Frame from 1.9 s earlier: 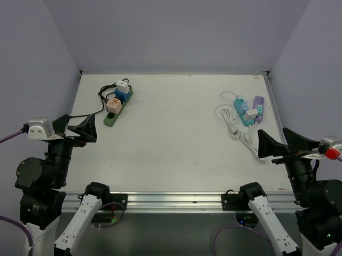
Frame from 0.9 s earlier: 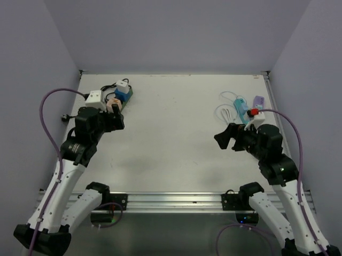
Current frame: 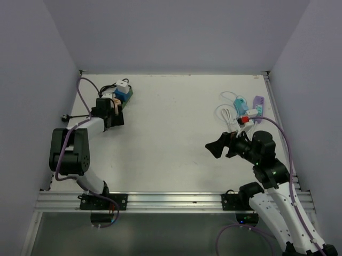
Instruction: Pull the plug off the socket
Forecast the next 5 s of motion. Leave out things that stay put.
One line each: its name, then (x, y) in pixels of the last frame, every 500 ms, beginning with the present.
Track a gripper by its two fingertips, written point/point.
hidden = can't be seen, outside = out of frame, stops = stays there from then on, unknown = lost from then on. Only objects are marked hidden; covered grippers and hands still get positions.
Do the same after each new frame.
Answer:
green power strip: (118, 107) (118, 107) (118, 108) (124, 109) (158, 123) (164, 141) (166, 145) stops
white plug adapter: (122, 86) (122, 86) (119, 86) (124, 86) (161, 99) (171, 119) (174, 123) (174, 123) (174, 123) hidden hidden
pink cube plug: (114, 106) (114, 106) (117, 107) hidden hidden (165, 143) stops
blue cube plug: (123, 94) (123, 94) (119, 94) (123, 94) (160, 107) (169, 125) (172, 130) stops
black power cord: (102, 99) (102, 99) (99, 98) (102, 100) (124, 104) (138, 107) (142, 108) stops
robot's left gripper: (103, 123)/(120, 121) (105, 119)/(120, 118) (110, 121)/(121, 121) (122, 123)/(130, 123) (151, 135)/(159, 138) (155, 155)/(163, 159) (151, 152)/(167, 161) (156, 141)/(172, 149) (157, 139)/(170, 145) (159, 140)/(170, 145) (160, 140)/(170, 144)
robot's right gripper: (206, 145)/(220, 140) (206, 146)/(219, 141) (206, 145)/(219, 141) (206, 146)/(219, 142) (207, 149)/(221, 144) (210, 150)/(224, 146) (205, 146)/(219, 143) (189, 126)/(203, 120) (176, 127)/(189, 118) (170, 128)/(178, 121) (171, 126)/(176, 121)

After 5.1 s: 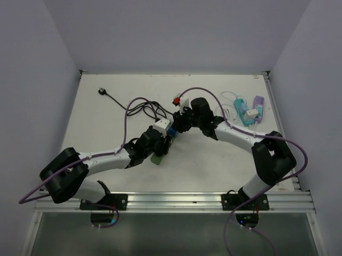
green power strip: (166, 145) (168, 143) (168, 143) (171, 142) (172, 142) (173, 141) (173, 141) (174, 141) (174, 141) (172, 145) (170, 147)
pink cube plug: (165, 142) (167, 141) (167, 141) (169, 140) (170, 139) (171, 139) (171, 139) (172, 138) (172, 138) (169, 141) (168, 144)
blue cube plug: (172, 130) (173, 130) (174, 130) (176, 129) (178, 128) (179, 127) (179, 127) (181, 126) (180, 126) (178, 131) (177, 133)
black power cord: (142, 108) (143, 108) (144, 108) (146, 108) (147, 108) (148, 108) (148, 108) (149, 108) stops
robot's left gripper: (160, 139)/(171, 144) (162, 138)/(172, 143) (162, 138)/(172, 143) (164, 137)/(174, 142) (165, 137)/(175, 141) (166, 136)/(176, 141) (166, 136)/(176, 141) (167, 136)/(177, 140) (168, 135)/(177, 140) (164, 140)/(173, 145) (154, 141)/(170, 148)
robot's right gripper: (172, 126)/(176, 121) (173, 125)/(178, 121) (174, 125)/(178, 121) (176, 124)/(180, 120) (177, 122)/(182, 119) (178, 123)/(182, 119) (178, 123)/(183, 119) (179, 121)/(184, 117) (179, 120)/(183, 116) (177, 127)/(182, 123) (169, 124)/(181, 116)

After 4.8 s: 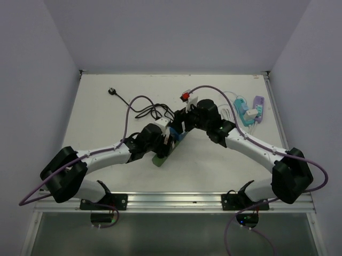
robot's left gripper: (157, 141)/(171, 148) (152, 140)/(168, 146) (149, 142)/(166, 147) (155, 140)/(171, 148) (167, 127)/(185, 126) (172, 130)/(187, 125) (172, 131)/(186, 125) (175, 130)/(188, 122) (177, 129)/(185, 125) (176, 128)/(183, 123) (175, 127)/(182, 123)
robot's right gripper: (170, 125)/(180, 118) (177, 117)/(190, 112) (193, 114)/(203, 114) (190, 122)/(198, 122) (184, 122)/(190, 123) (182, 125)/(188, 125) (182, 125)/(186, 125) (182, 125)/(186, 125) (181, 126)/(185, 125) (178, 124)/(181, 123) (178, 124)/(181, 123)

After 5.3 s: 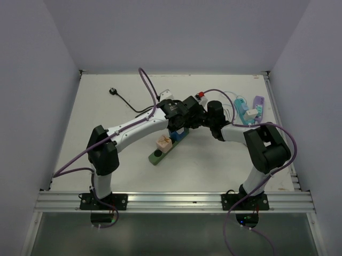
white plug adapter: (179, 127) (172, 122) (136, 123) (125, 122) hidden (118, 122) stops
robot's left gripper: (174, 126)/(181, 122) (170, 117)/(177, 113) (125, 122)/(131, 118) (120, 118)/(124, 114) (114, 121)/(117, 117) (107, 126)/(118, 115) (131, 127)/(146, 126) (158, 135)/(173, 145) (160, 135)/(173, 147) (163, 141)/(171, 149) (164, 142)/(173, 150)
robot's right gripper: (178, 123)/(181, 123) (177, 123)/(180, 122) (177, 129)/(186, 127) (184, 127)/(193, 120) (188, 139)/(197, 132) (191, 143)/(201, 137) (193, 148)/(204, 144) (194, 150)/(205, 147) (194, 151)/(206, 149) (194, 153)/(205, 152) (192, 147)/(201, 150)

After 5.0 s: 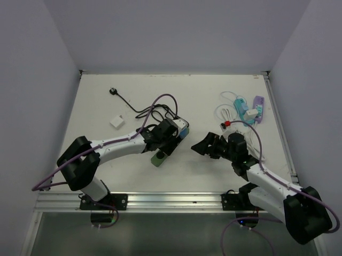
green power strip: (170, 147) (180, 143) (187, 142) (188, 142) (186, 141) (182, 140) (181, 141) (181, 140) (181, 139) (189, 133) (190, 132)
pink cube plug: hidden (180, 142) (183, 142) (183, 143) (180, 144) (177, 144) (176, 144) (175, 143) (176, 142) (161, 130) (149, 131)
blue cube plug: (180, 132) (184, 128) (186, 126) (185, 126) (180, 126) (174, 126) (173, 126) (172, 126) (173, 125) (183, 118) (184, 117)
black power cord: (153, 111) (152, 111) (152, 111) (151, 111) (149, 110) (145, 110) (144, 110) (143, 110) (142, 110) (150, 110) (151, 110)
robot's left gripper: (164, 142)/(173, 150) (170, 141)/(181, 145) (179, 140)/(190, 141) (179, 142)/(189, 141) (175, 143)/(185, 141) (171, 143)/(180, 139) (172, 144)/(181, 140) (169, 144)/(177, 139) (171, 142)/(180, 138) (160, 132)/(166, 125) (136, 132)/(146, 127)
robot's right gripper: (192, 147)/(201, 150) (182, 152)/(191, 155) (181, 153)/(190, 156) (184, 154)/(188, 155) (184, 154)/(188, 155) (182, 152)/(186, 154) (182, 153)/(186, 154) (181, 153)/(185, 155) (182, 151)/(186, 153) (188, 145)/(192, 147) (188, 144)/(192, 147)

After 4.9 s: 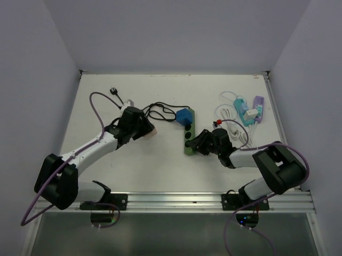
green power strip: (190, 132) (189, 131) (189, 131) (189, 132) (183, 133) (180, 139) (180, 141) (179, 143) (178, 147) (175, 151) (174, 151)
pink cube plug: (149, 131) hidden hidden (128, 141) (129, 141) (129, 141) (129, 141) (129, 141) hidden hidden hidden
blue cube plug: (184, 117) (184, 116) (184, 116) (183, 116) (175, 119) (171, 126) (170, 129) (169, 132) (168, 134) (167, 138) (165, 138)
black power cord: (151, 110) (151, 110) (151, 110) (151, 110) (144, 110) (139, 112) (138, 112) stops
robot's left gripper: (144, 132)/(153, 127) (115, 133)/(125, 128) (115, 132)/(127, 126) (117, 130)/(133, 122) (147, 129)/(161, 123) (162, 127)/(176, 121) (163, 129)/(176, 123) (166, 132)/(175, 127) (166, 136)/(174, 131) (164, 138)/(173, 134) (162, 138)/(171, 134)
robot's right gripper: (188, 144)/(192, 147) (188, 144)/(191, 146) (187, 143)/(191, 146) (186, 144)/(190, 146) (180, 146)/(184, 148) (180, 152)/(184, 153) (180, 155)/(184, 156) (179, 157)/(183, 158) (174, 156)/(183, 157) (171, 150)/(176, 151) (171, 150)/(174, 151)

